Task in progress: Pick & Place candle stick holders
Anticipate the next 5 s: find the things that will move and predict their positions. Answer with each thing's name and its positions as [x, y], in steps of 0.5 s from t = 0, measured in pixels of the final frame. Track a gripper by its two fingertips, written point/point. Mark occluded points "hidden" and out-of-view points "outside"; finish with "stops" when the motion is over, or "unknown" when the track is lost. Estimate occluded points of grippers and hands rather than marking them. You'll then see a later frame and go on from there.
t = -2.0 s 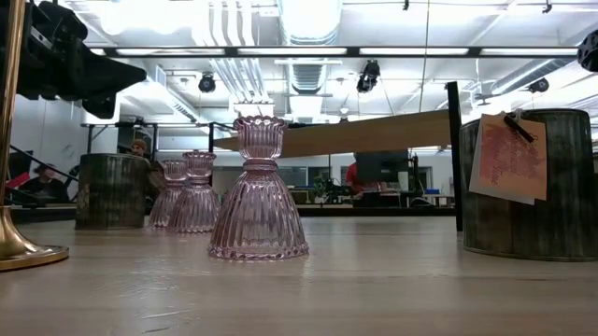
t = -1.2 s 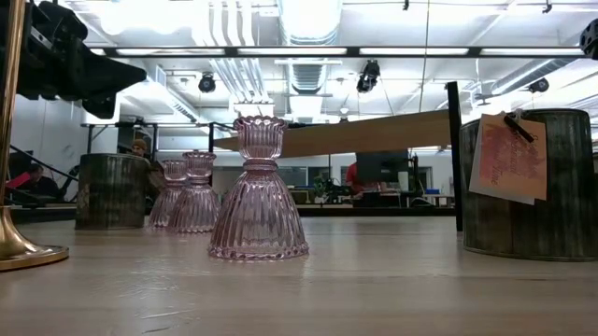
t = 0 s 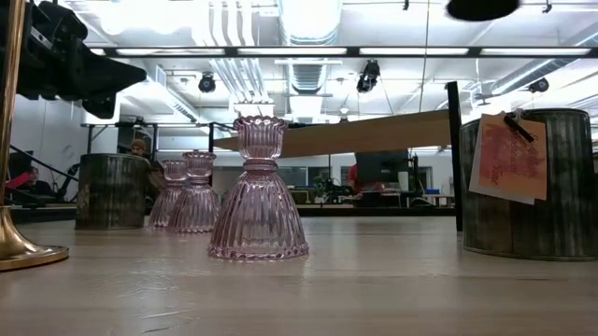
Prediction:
gold metal candlestick holder: [482, 5] [428, 18] [411, 45] [403, 69] [397, 74] [399, 76] stops
robot's right gripper: outside outside outside [391, 43]/[391, 43] [388, 53]/[388, 53] [389, 64]/[390, 65] [391, 68]/[393, 72] [401, 60]/[408, 71] [417, 17]/[412, 40] outside outside/[559, 95]

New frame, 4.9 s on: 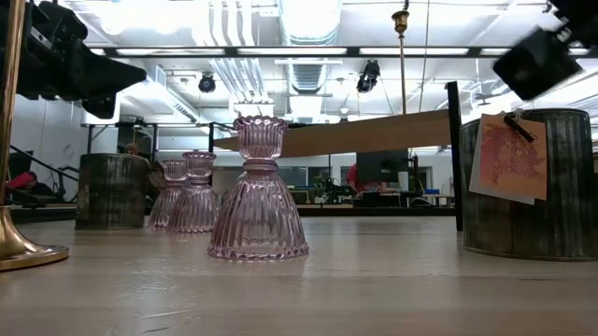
metal candle tin with orange tag: [529, 184] [529, 184] [529, 184] [528, 183] [513, 183] [481, 183] [425, 183] [323, 182] [297, 182] [263, 181] [242, 180]
pink glass candlestick holder: [259, 193] [259, 193] [259, 193] [259, 193] [259, 193] [259, 193] [242, 193] [199, 193] [172, 193] stops
robot's right gripper: outside/[545, 68] outside/[558, 186] outside/[550, 250] outside/[514, 218] [565, 227]/[483, 214] [490, 156]/[441, 167] [465, 182]/[423, 185] [457, 175]/[419, 178] [419, 169]/[400, 178] [367, 153]/[343, 172] [312, 143]/[303, 175]

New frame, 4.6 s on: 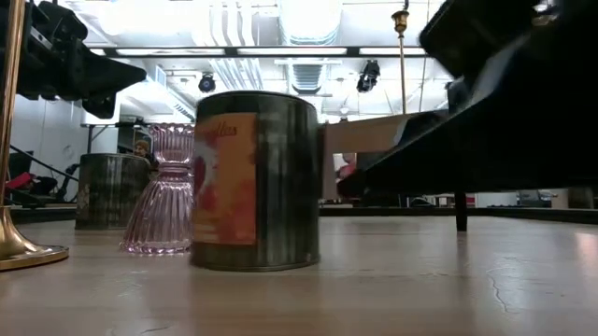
metal candle tin with orange tag: [256, 181] [239, 180] [222, 178] [205, 176] [198, 175] [198, 174] [213, 157] [250, 119] [332, 48] [381, 29] [391, 61]
robot's right gripper: [356, 178]/[336, 187] [304, 157]/[298, 183] [259, 162]/[266, 190] [210, 185]/[236, 196] [145, 198]/[193, 193] [140, 204]/[188, 193] [145, 206]/[184, 195] [197, 181]/[216, 181] outside/[299, 55] [360, 11]/[363, 43] [365, 68]/[377, 82]

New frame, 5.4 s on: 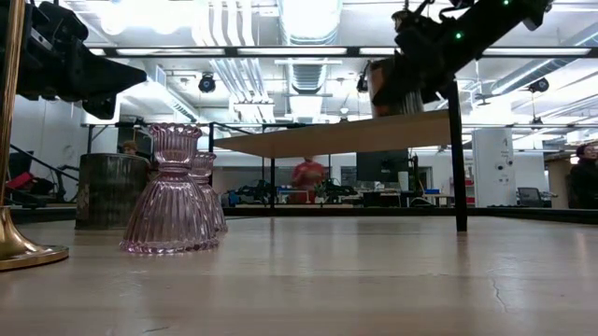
robot's right gripper: [373, 102]/[389, 109] [378, 109]/[395, 115] [382, 113]/[402, 117] [382, 113]/[401, 116] [381, 113]/[399, 117] [381, 114]/[399, 117] [384, 110]/[400, 114] [385, 107]/[394, 115] [377, 99]/[390, 110] [373, 92]/[393, 103] [374, 110]/[397, 118]

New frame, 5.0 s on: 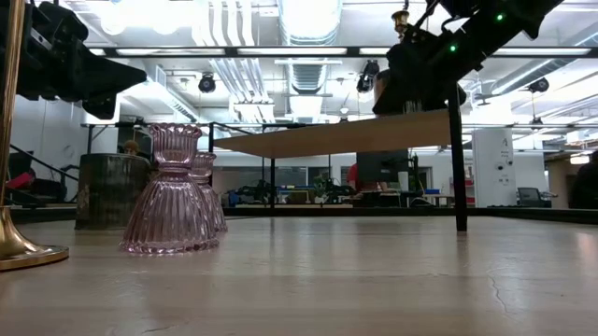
metal candle tin with orange tag: [400, 95] [401, 95] [402, 95] [404, 95] [403, 95] [402, 95] [382, 90] [371, 95] stops
robot's right gripper: [374, 110]/[397, 118] [371, 107]/[397, 115] [373, 91]/[399, 101] [371, 67]/[397, 81] [362, 44]/[384, 62] [344, 25]/[361, 55] [318, 4]/[329, 38] [326, 8]/[330, 44] outside/[336, 32] outside/[370, 18] outside/[375, 21]

